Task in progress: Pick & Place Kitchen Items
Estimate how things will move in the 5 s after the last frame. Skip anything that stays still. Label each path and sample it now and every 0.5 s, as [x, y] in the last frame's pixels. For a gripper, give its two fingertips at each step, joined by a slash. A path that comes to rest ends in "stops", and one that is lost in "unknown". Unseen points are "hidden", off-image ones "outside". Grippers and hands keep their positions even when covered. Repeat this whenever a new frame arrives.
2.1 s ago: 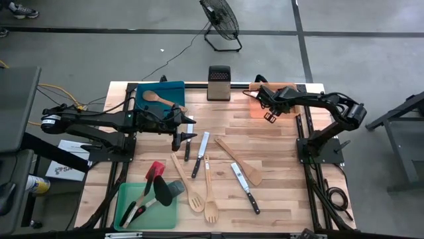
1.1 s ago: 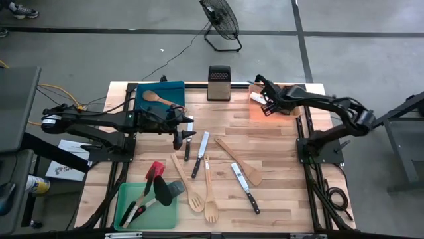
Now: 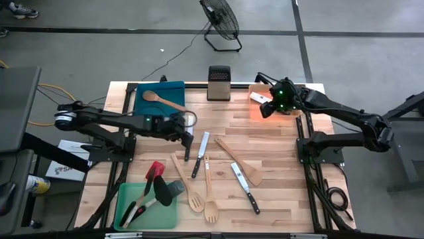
black-handled metal spatula knife: [189, 139] [189, 139] [189, 139] [189, 139] [189, 139] [189, 139] [195, 133] [212, 130] [229, 127] [243, 128] [246, 130]
robot's left gripper: [184, 133]/[191, 138] [183, 140]/[192, 145] [182, 143]/[191, 147] [182, 143]/[187, 146] [182, 144]/[185, 146] [182, 143]/[184, 145] [186, 136]/[188, 139] [204, 128]/[205, 130] [223, 129]/[224, 132] [241, 131]/[240, 134] [244, 133]/[243, 137]
robot's right gripper: [260, 107]/[268, 103] [259, 107]/[266, 103] [259, 107]/[266, 102] [258, 106]/[266, 102] [257, 109]/[264, 104] [255, 115]/[261, 109] [254, 122]/[260, 116] [260, 128]/[268, 122] [250, 134]/[256, 127] [243, 140]/[249, 132] [239, 142]/[243, 132]

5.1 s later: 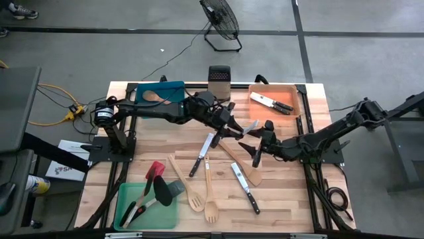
black-handled metal spatula knife: [246, 130] [247, 128] [248, 127] [248, 126] [249, 123] [254, 116] [260, 106] [265, 98] [267, 98] [270, 99] [271, 102]
robot's left gripper: [245, 133]/[243, 137] [247, 130]/[245, 134] [247, 130]/[246, 133] [247, 128]/[245, 135] [241, 121]/[239, 133] [221, 115]/[220, 126] [214, 122]/[214, 133] [202, 122]/[202, 133] [191, 123]/[191, 134] [190, 125]/[190, 135] [190, 129]/[190, 140]
robot's right gripper: [238, 142]/[243, 132] [236, 138]/[241, 127] [238, 135]/[240, 129] [238, 134]/[240, 130] [240, 130]/[242, 127] [249, 123]/[251, 120] [260, 111]/[262, 109] [269, 105]/[272, 103] [274, 107]/[276, 104] [282, 107]/[284, 104] [283, 110]/[285, 107]

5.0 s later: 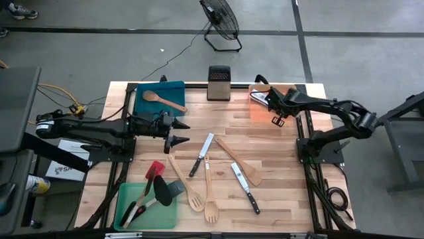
robot's left gripper: [190, 129]/[190, 140] [187, 130]/[185, 142] [181, 128]/[180, 140] [181, 129]/[180, 140] [181, 130]/[180, 141] stops
robot's right gripper: [283, 110]/[285, 107] [284, 113]/[285, 110] [284, 113]/[288, 105] [278, 109]/[284, 103] [270, 125]/[277, 120] [264, 150]/[272, 145] [248, 178]/[255, 173] [243, 200]/[249, 194] [248, 198]/[256, 192] stops

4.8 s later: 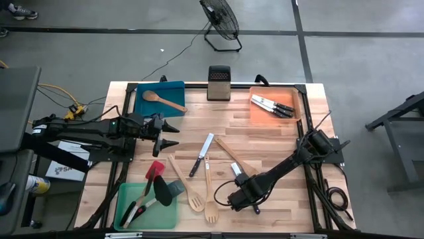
large black-handled metal spatula knife: [245, 188] [245, 188] [245, 188] [245, 189] [246, 185] [253, 173] [260, 159] [263, 141] [261, 125] [265, 119] [269, 113]
robot's right gripper: [245, 198]/[253, 192] [245, 198]/[251, 194] [246, 197]/[250, 195] [247, 196]/[250, 195] [249, 193]/[251, 191] [255, 183]/[257, 181] [266, 165]/[268, 163] [270, 147]/[272, 145] [269, 130]/[270, 128] [273, 119]/[274, 117] [278, 111]/[279, 108]

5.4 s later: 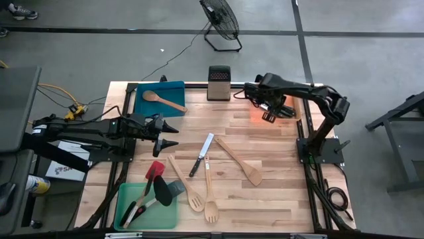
robot's left gripper: [179, 133]/[178, 143] [179, 133]/[178, 143] [179, 133]/[178, 144] [179, 133]/[178, 144] [179, 132]/[178, 143] [179, 126]/[181, 136] [183, 133]/[187, 140] [186, 139]/[193, 146] [190, 148]/[198, 155] [192, 156]/[200, 163] [192, 157]/[200, 164]
robot's right gripper: [281, 108]/[282, 106] [283, 106]/[285, 104] [280, 108]/[281, 106] [279, 110]/[280, 108] [279, 111]/[281, 106] [275, 106]/[280, 101] [273, 104]/[279, 100] [271, 107]/[276, 101] stops

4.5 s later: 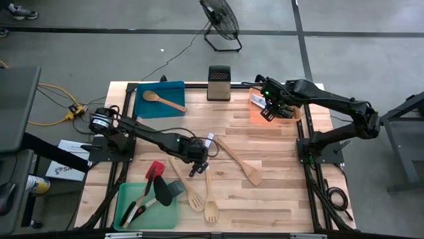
black-handled metal spatula knife: [201, 155] [201, 155] [201, 154] [201, 154] [201, 145] [203, 132] [208, 131] [209, 130] [214, 134] stops
robot's left gripper: [192, 156]/[200, 163] [192, 157]/[200, 164] [192, 158]/[199, 164] [194, 161]/[196, 163] [189, 152]/[192, 154] [194, 133]/[196, 136] [203, 133]/[204, 137] [207, 132]/[208, 136] [213, 136]/[213, 140] stops
robot's right gripper: [270, 107]/[275, 101] [270, 107]/[275, 101] [270, 107]/[275, 101] [270, 107]/[275, 101] [270, 107]/[275, 101] [265, 111]/[270, 105] [250, 133]/[254, 127] [238, 143]/[241, 136] [228, 145]/[230, 138] [217, 148]/[219, 137] [206, 149]/[208, 135]

